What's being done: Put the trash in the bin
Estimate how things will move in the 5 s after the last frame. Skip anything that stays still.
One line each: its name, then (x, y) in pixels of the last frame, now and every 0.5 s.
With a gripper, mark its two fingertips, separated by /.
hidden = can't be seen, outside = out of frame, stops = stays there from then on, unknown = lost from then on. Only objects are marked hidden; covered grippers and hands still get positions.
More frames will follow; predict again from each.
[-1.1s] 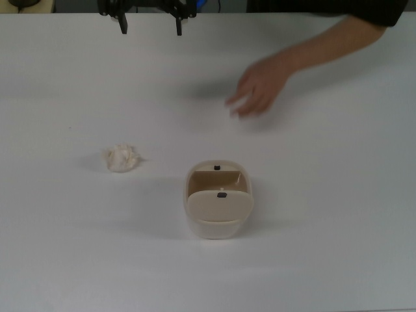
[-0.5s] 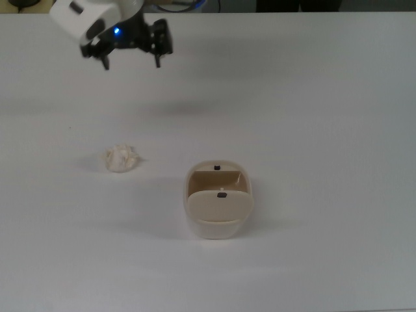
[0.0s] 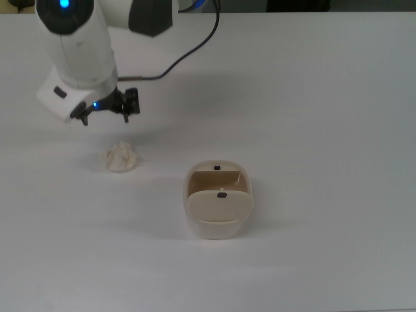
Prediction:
crumpled white paper: (121, 158) (121, 158) (119, 159) (117, 158) (168, 146) (211, 172) (209, 197) (211, 197) stops
gripper: (88, 121)/(128, 119) (89, 149)/(112, 148) (100, 164)/(114, 163) (106, 163)/(106, 163) (158, 144)/(159, 143) (210, 180)/(212, 180) (210, 194)/(233, 190) (156, 137)/(206, 132) (135, 43)/(187, 40) (127, 26)/(178, 32) (118, 27)/(170, 31)

